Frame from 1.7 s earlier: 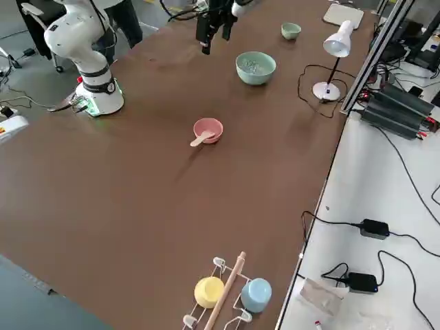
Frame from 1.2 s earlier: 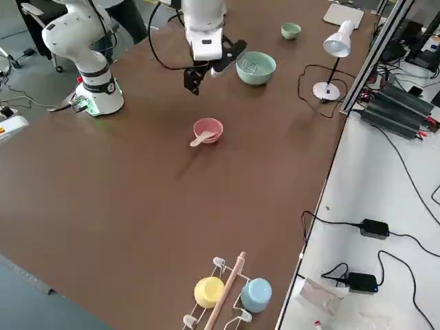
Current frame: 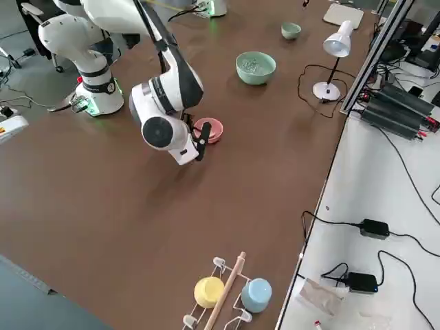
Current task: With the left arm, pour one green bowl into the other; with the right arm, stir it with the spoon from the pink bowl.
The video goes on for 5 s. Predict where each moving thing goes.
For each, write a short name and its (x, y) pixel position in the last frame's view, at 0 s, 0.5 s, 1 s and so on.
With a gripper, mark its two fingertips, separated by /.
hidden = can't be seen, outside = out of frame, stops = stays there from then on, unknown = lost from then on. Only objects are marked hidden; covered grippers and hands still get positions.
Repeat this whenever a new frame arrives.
small green bowl: (291, 30) (291, 30) (291, 30) (292, 29) (296, 26) (298, 22) (298, 18) (298, 14) (293, 20) (287, 26) (283, 31)
robot's left gripper: (304, 5)/(306, 2) (295, 21)/(298, 19) (294, 27)/(297, 25) (294, 28)/(295, 27) (295, 26)/(296, 26) (305, 12)/(305, 12) (306, 9)/(306, 9) (295, 7)/(295, 7) (288, 11)/(288, 11) (282, 19)/(281, 18) (279, 22)/(279, 22)
robot's right gripper: (185, 147)/(191, 125) (185, 151)/(191, 131) (188, 150)/(194, 131) (191, 147)/(196, 132) (192, 147)/(196, 135) (192, 148)/(196, 137) (192, 148)/(195, 138) (190, 148)/(193, 139) (194, 146)/(196, 138) stops

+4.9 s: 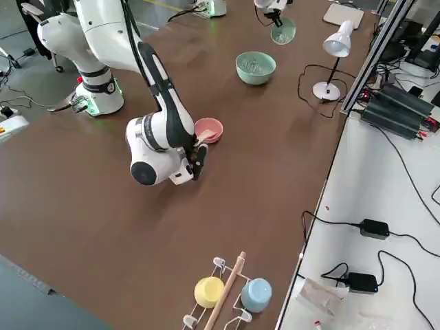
small green bowl: (283, 31) (280, 31) (276, 31) (274, 31) (272, 31) (272, 28) (271, 26) (274, 22) (289, 13) (303, 4) (312, 1)
flat wooden spoon: (203, 138) (203, 136) (204, 133) (211, 122) (222, 104) hidden hidden hidden hidden (253, 52) (254, 43)
robot's left gripper: (279, 24)/(279, 23) (276, 24)/(276, 23) (271, 27)/(271, 27) (273, 24)/(272, 23) (269, 24)/(269, 23) (268, 23)/(268, 23) (268, 22)/(267, 21) (266, 15)/(266, 15) (278, 15)/(277, 15) outside outside
robot's right gripper: (196, 144)/(197, 140) (197, 141)/(197, 140) (197, 140)/(197, 139) (203, 131)/(203, 130) (216, 107)/(217, 105) (221, 94)/(222, 93) (225, 90)/(226, 89) (230, 78)/(231, 77) (239, 65)/(239, 64) (254, 40)/(255, 39) (255, 27)/(256, 26)

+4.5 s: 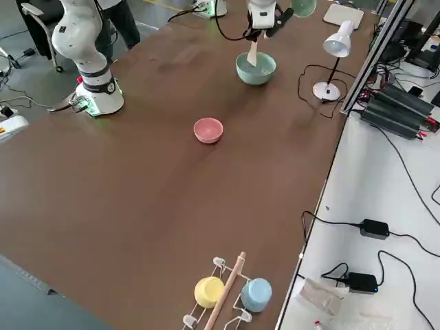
small green bowl: (303, 4) (312, 1) (316, 4) (317, 10) (311, 20) (307, 28) stops
flat wooden spoon: (253, 52) (254, 43) (255, 46) (255, 53) (254, 55) (253, 55) (254, 55) (256, 58) (259, 59) (260, 58) (262, 56)
robot's left gripper: outside outside outside (311, 7)/(310, 6) (305, 19)/(304, 19) (301, 25)/(301, 24) (304, 24)/(300, 21) (321, 1)/outside outside outside outside
robot's right gripper: (254, 40)/(255, 39) (255, 27)/(256, 26) (253, 26)/(253, 26) (255, 36)/(256, 36) (254, 42)/(255, 42) (252, 43)/(252, 42) (255, 42)/(256, 42) (259, 45)/(260, 45) (255, 50)/(256, 50) (257, 45)/(258, 45) (262, 49)/(263, 49)

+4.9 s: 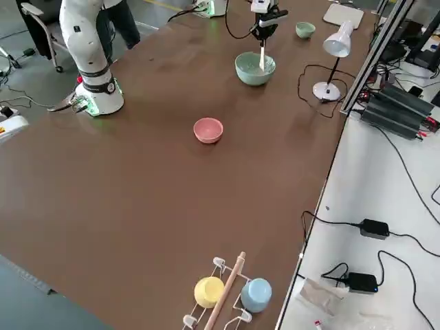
flat wooden spoon: (262, 57) (260, 52) (258, 46) (256, 45) (254, 53) (252, 60) (240, 72) hidden hidden hidden (200, 124)
robot's right gripper: (262, 47)/(263, 46) (259, 51)/(260, 51) (259, 35)/(260, 35) (263, 25)/(264, 24) (267, 27)/(268, 26) (256, 44)/(257, 43) (240, 59)/(241, 58) (223, 81)/(224, 80) (216, 92)/(216, 90) (208, 104)/(209, 103) (196, 119)/(197, 118)

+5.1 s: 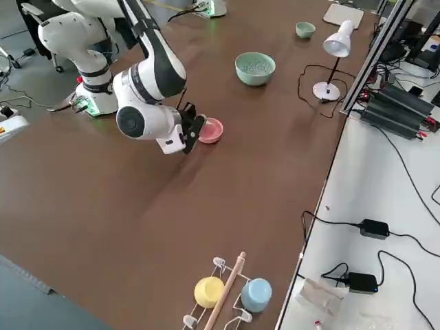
flat wooden spoon: (200, 124) (202, 124) (204, 124) (204, 127) (202, 131) (202, 134) (202, 136) stops
robot's right gripper: (195, 122)/(195, 121) (195, 124)/(195, 123) (196, 126)/(197, 125) (196, 128)/(197, 126) (196, 130)/(198, 125) (195, 133)/(199, 123) (195, 139)/(201, 123) (195, 144)/(201, 126) (194, 147)/(202, 126) (196, 152)/(204, 130) (195, 158)/(205, 135)

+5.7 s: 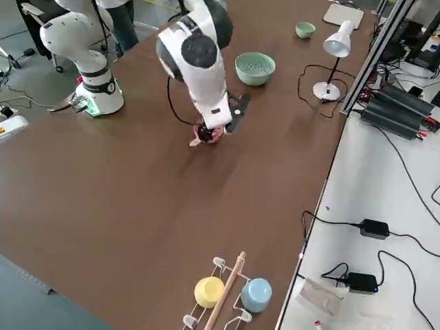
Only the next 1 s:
robot's right gripper: (210, 137)/(222, 115) (219, 102)/(232, 83) (213, 66)/(228, 51)

